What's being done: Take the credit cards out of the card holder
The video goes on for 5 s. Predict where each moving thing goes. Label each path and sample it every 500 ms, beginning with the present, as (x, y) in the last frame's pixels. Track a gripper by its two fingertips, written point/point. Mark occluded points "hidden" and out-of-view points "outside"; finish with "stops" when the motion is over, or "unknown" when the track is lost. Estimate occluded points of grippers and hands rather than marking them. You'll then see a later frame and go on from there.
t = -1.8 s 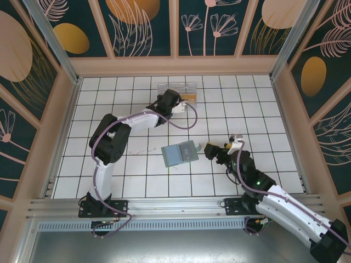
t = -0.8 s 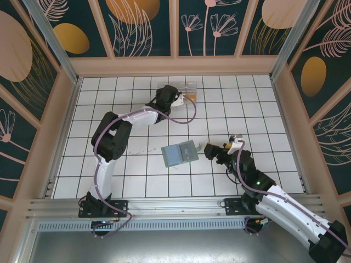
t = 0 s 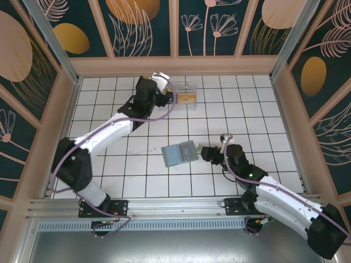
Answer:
robot's left gripper: (148, 79)/(166, 89) (134, 116)/(152, 112) (147, 152)/(149, 151) (158, 159)/(158, 159) (162, 158)/(162, 157) (162, 157)/(162, 157) (150, 152)/(151, 152) (158, 151)/(161, 149) (171, 152)/(174, 150) (173, 152)/(178, 150) (175, 154)/(178, 152)
robot's right gripper: (203, 147)/(215, 148) (192, 149)/(201, 149) (184, 153)/(195, 152) (183, 153)/(194, 152) (179, 154)/(190, 154) (175, 155)/(186, 155) (165, 151)/(174, 152) (177, 148)/(184, 148) (193, 151)/(193, 151) stops

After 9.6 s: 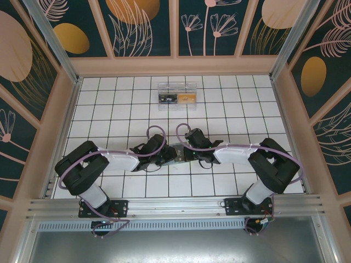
robot's left gripper: (173, 155)/(176, 153) (173, 155)/(176, 153) (172, 154)/(175, 153) (174, 154)/(175, 154) (173, 154)/(173, 154) (172, 154)/(172, 154) (172, 155)/(173, 154) (171, 155)/(172, 155) (168, 155)/(168, 155) (166, 156)/(166, 156) (163, 156)/(164, 156)

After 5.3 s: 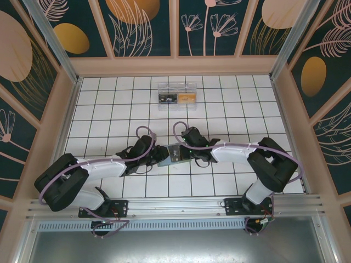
black credit card: (175, 153) (175, 153) (174, 153) (174, 153) (174, 153) (172, 153) (167, 148) (160, 142) (154, 135) hidden hidden
robot's left gripper: (165, 153)/(168, 152) (168, 157)/(171, 156) (170, 157)/(173, 155) (171, 156)/(173, 155) (172, 156)/(172, 156) (169, 155)/(169, 155) (163, 156)/(163, 156) (155, 153)/(155, 152) (150, 129)/(150, 129) (159, 114)/(160, 114) (163, 105)/(163, 105)
robot's right gripper: (182, 152)/(183, 152) (182, 154)/(182, 154) (182, 154)/(182, 154) (182, 154)/(182, 154) (182, 154)/(182, 154) (182, 154)/(182, 154) (183, 154)/(183, 154) (181, 149)/(184, 149) (195, 137)/(210, 137) (207, 136)/(226, 137) (210, 138)/(229, 140)

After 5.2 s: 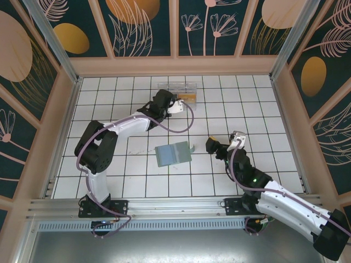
robot's left gripper: (165, 101)/(165, 102) (165, 102)/(165, 102) (167, 102)/(167, 102) (165, 100)/(165, 100) (163, 99)/(163, 100) (162, 93)/(163, 97) (161, 88)/(163, 94) (146, 79)/(160, 91) (106, 116)/(127, 113) (81, 131)/(100, 121) (79, 129)/(97, 119)
robot's right gripper: (212, 137)/(230, 139) (212, 136)/(230, 139) (212, 137)/(230, 140) (213, 137)/(230, 140) (212, 138)/(229, 140) (212, 137)/(229, 140) (212, 138)/(229, 140) (212, 137)/(230, 140) (216, 123)/(235, 128) (239, 118)/(258, 125) (247, 116)/(265, 124)

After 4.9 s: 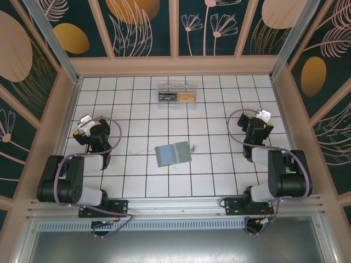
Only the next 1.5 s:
robot's left gripper: (79, 130)/(96, 119) (87, 123)/(106, 117) stops
robot's right gripper: (247, 115)/(265, 123) (241, 114)/(257, 119) (241, 119)/(259, 124) (238, 117)/(257, 120)

